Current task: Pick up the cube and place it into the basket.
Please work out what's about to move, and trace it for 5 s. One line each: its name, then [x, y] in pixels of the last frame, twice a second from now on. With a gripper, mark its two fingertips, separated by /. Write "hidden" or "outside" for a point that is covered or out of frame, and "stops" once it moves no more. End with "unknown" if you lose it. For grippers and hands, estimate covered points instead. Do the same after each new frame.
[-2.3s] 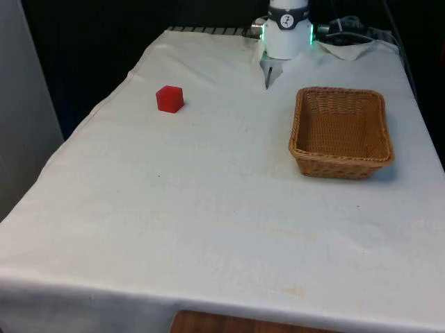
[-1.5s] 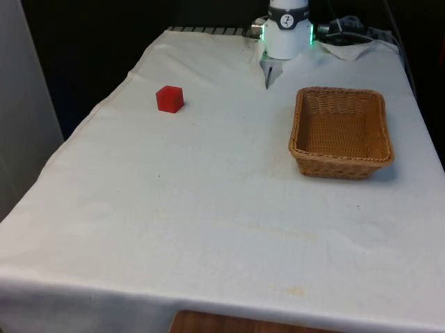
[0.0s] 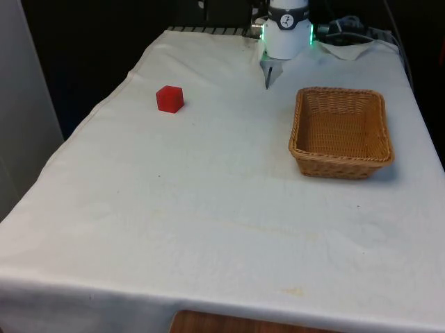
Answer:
red cube: [170, 99] [170, 99] [170, 99] [170, 99] [170, 99] [169, 99] [167, 99] [166, 98] [162, 94] [158, 89] [169, 83]
black two-finger gripper: [206, 20]/[249, 24] [191, 32]/[232, 37] [176, 44]/[215, 50] [162, 56]/[199, 63] [156, 67]/[191, 77] [150, 78]/[183, 91] [144, 86]/[176, 101] [145, 88]/[175, 101] [146, 85]/[172, 98] [147, 83]/[168, 94] [158, 77]/[180, 88]

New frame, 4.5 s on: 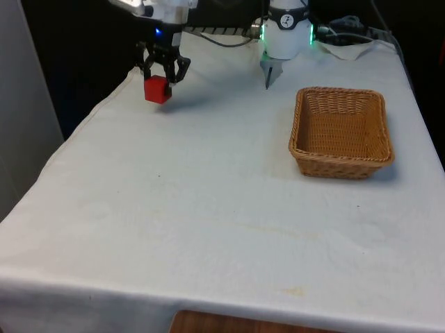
red cube: [158, 89] [169, 83] [180, 77] [191, 71] [209, 68] [228, 64] [251, 59] [278, 57] [309, 63] [332, 83] [335, 99]
black two-finger gripper: [147, 83]/[168, 94] [158, 77]/[180, 88] [168, 71]/[191, 81] [179, 65]/[202, 75] [196, 61]/[221, 72] [216, 57]/[241, 68] [238, 54]/[265, 64] [263, 53]/[293, 62] [293, 60]/[323, 68] [317, 81]/[347, 87] [319, 96]/[351, 102]

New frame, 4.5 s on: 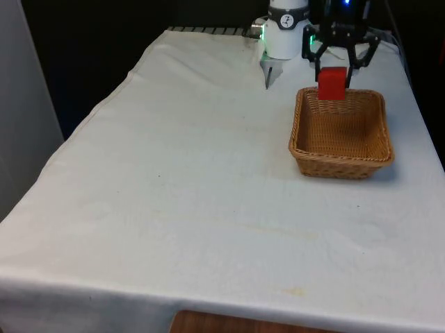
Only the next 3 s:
red cube: [332, 83] [335, 99] [339, 114] [343, 130] stops
black two-finger gripper: [317, 81]/[347, 87] [319, 96]/[351, 102] [322, 112]/[355, 116] [324, 127]/[359, 130] [315, 118]/[356, 122] [307, 108]/[352, 113] [300, 101]/[350, 107]

